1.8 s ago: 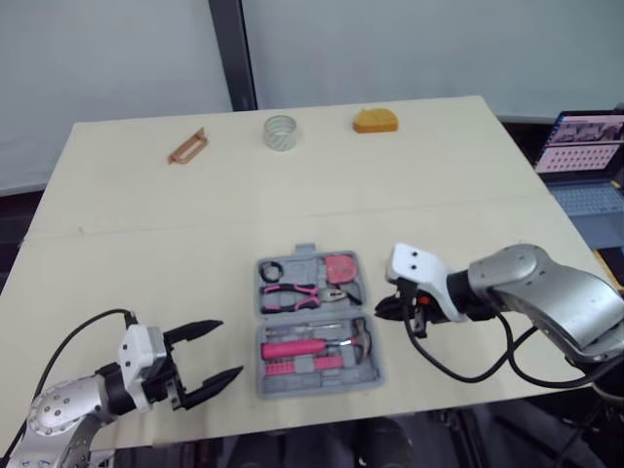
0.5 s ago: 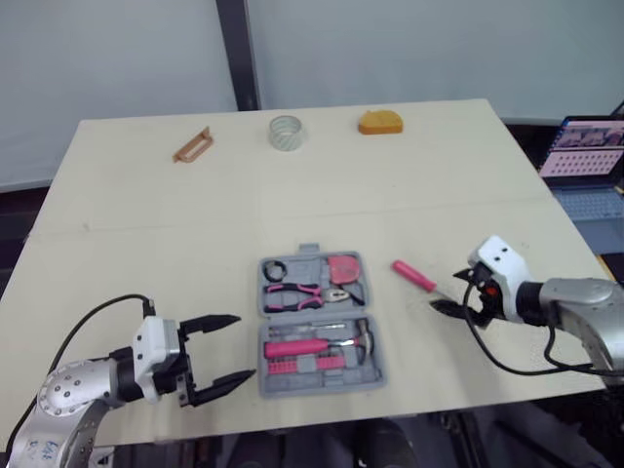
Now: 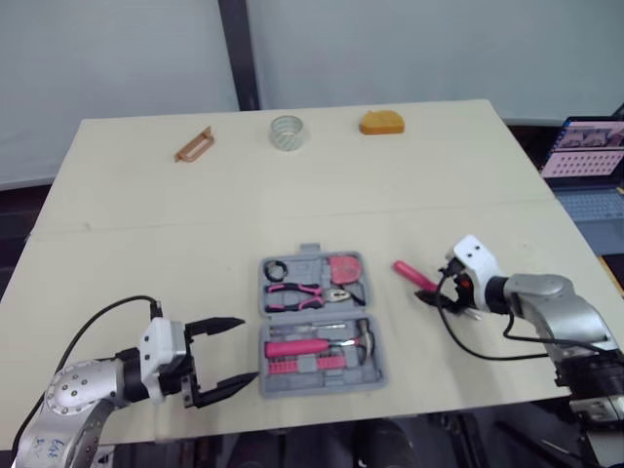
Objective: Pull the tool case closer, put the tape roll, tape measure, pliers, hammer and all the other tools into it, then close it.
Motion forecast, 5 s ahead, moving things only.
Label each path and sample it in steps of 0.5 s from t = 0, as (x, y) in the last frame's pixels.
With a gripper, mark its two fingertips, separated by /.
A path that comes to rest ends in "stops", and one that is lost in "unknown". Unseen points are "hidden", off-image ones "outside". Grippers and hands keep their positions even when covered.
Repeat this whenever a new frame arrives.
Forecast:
pink-handled screwdriver: (432, 288) (432, 288) (436, 289) (383, 325) (339, 357) (323, 373) (316, 377) (311, 380) stops
left gripper: (245, 321)/(259, 372) (244, 324)/(260, 375) (244, 323)/(260, 372) (227, 329)/(242, 378) (213, 339)/(224, 390) (205, 353)/(215, 407) (203, 358)/(213, 413) (201, 360)/(212, 416) (202, 355)/(214, 409) (206, 347)/(220, 399) (207, 346)/(221, 398)
right gripper: (438, 270)/(414, 293) (432, 274)/(412, 292) (430, 283)/(424, 288) (374, 320)/(370, 327) (331, 354)/(328, 363) (318, 371)/(316, 380) (310, 374)/(308, 383) (305, 373)/(300, 387) (307, 363)/(301, 380) (310, 353)/(309, 360) (304, 360)/(302, 367)

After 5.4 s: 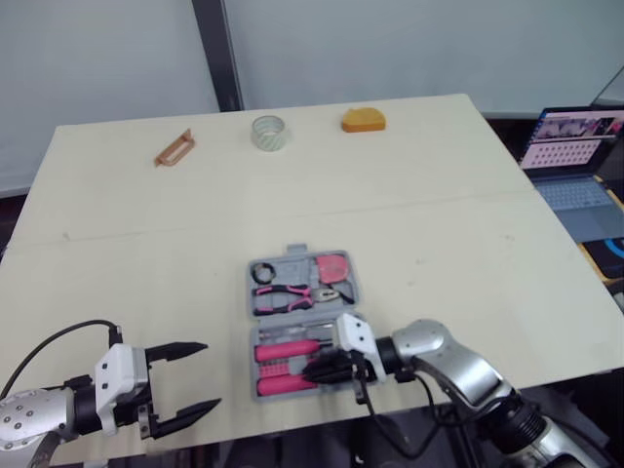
left gripper: (209, 346)/(221, 399) (210, 345)/(223, 397) (210, 343)/(224, 396) (212, 338)/(227, 387) (213, 331)/(230, 377) (214, 324)/(233, 366) (214, 316)/(235, 354) (221, 313)/(227, 324) (234, 310)/(236, 313) (246, 317)/(248, 321) (259, 317)/(260, 320)
right gripper: (303, 371)/(302, 377) (301, 372)/(300, 378) (299, 373)/(299, 379) (314, 353)/(312, 363) (333, 328)/(330, 342) (360, 307)/(353, 327) (416, 308)/(399, 333) (421, 304)/(416, 312) (406, 295)/(405, 298) (392, 297)/(391, 300) (380, 303)/(379, 306)

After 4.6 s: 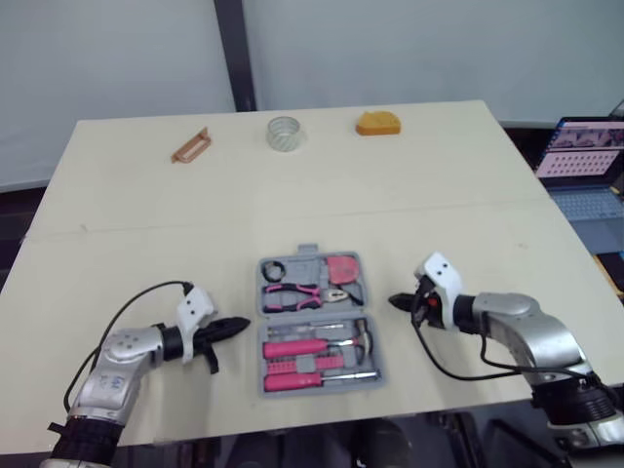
pink-handled screwdriver: (317, 379) (318, 379) (319, 379) (319, 396) (317, 409) (318, 413) (318, 413) (318, 413) (318, 413) (318, 413) (317, 408)
grey tool case: (318, 324) (319, 324) (320, 323) (320, 338) (319, 348) (320, 352) (320, 352) (320, 352) (320, 352) (320, 352) (318, 347)
left gripper: (249, 319)/(251, 323) (261, 316)/(262, 319) (270, 315)/(271, 318) (271, 328)/(272, 331) (270, 338)/(270, 341) (258, 339)/(259, 342) (232, 332)/(233, 335) (276, 383)/(276, 388) (293, 388)/(293, 393) (293, 389)/(293, 393) (293, 381)/(293, 385)
right gripper: (389, 297)/(388, 300) (378, 304)/(377, 307) (367, 309)/(367, 312) (368, 325)/(367, 328) (367, 335)/(367, 338) (375, 332)/(375, 335) (396, 320)/(395, 323) (388, 292)/(388, 296) (384, 279)/(367, 291) (359, 279)/(358, 283) (342, 272)/(344, 277)

